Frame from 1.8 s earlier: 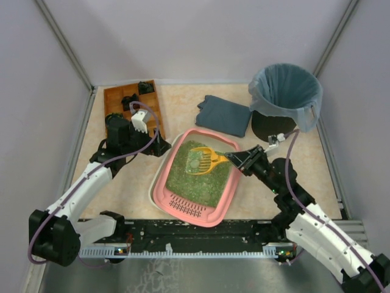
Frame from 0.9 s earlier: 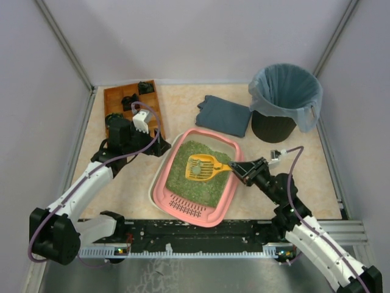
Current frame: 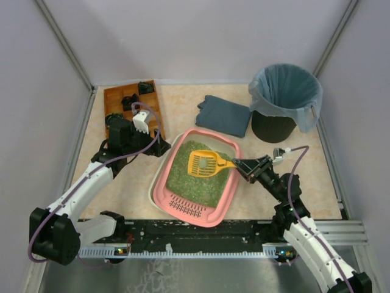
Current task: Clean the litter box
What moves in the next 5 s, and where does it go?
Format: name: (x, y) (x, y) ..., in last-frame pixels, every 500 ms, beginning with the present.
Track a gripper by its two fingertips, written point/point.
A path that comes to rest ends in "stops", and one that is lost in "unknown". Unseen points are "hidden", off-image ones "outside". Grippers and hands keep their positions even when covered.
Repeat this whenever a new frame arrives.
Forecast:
yellow slotted litter scoop: (210, 164) (211, 159) (214, 156) (211, 159) (215, 148) (242, 109) (283, 85) (301, 88) (301, 88) (294, 81) (250, 105)
small green litter clump: (203, 163) (205, 159) (208, 156) (207, 157) (210, 147) (237, 107) (278, 82) (297, 87) (296, 90) hidden hidden
robot's right gripper: (233, 159)/(233, 160) (235, 154)/(235, 155) (238, 153)/(238, 154) (235, 153)/(235, 154) (237, 146)/(237, 148) (268, 106)/(268, 107) (314, 86)/(313, 88) (325, 87)/(326, 89) (312, 82)/(316, 83) (314, 74)/(317, 75) (250, 99)/(253, 98)

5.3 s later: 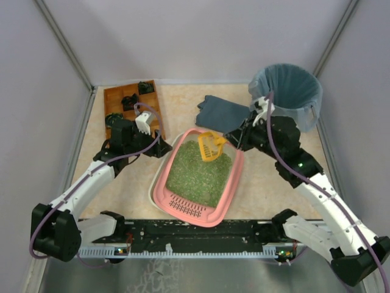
yellow slotted litter scoop: (213, 145) (202, 164) (194, 163) (184, 165) (183, 165) (195, 168) (199, 173) (197, 174) (200, 173) (204, 173) (205, 173)
robot's left gripper: (162, 144)/(172, 147) (163, 145)/(172, 148) (163, 145)/(173, 149) (163, 145)/(173, 149) (164, 145)/(173, 149) (164, 146)/(174, 150) (164, 146)/(174, 150) (164, 146)/(174, 150) (161, 143)/(173, 148) (147, 137)/(163, 141) (132, 143)/(150, 146)
robot's right gripper: (224, 134)/(227, 133) (212, 153)/(214, 152) (205, 150)/(207, 150) (194, 150)/(196, 150) (193, 153)/(195, 153) (206, 155)/(208, 155) (207, 161)/(209, 161) (203, 162)/(207, 163) (214, 153)/(222, 153) (235, 144)/(248, 144) (250, 149)/(267, 150)

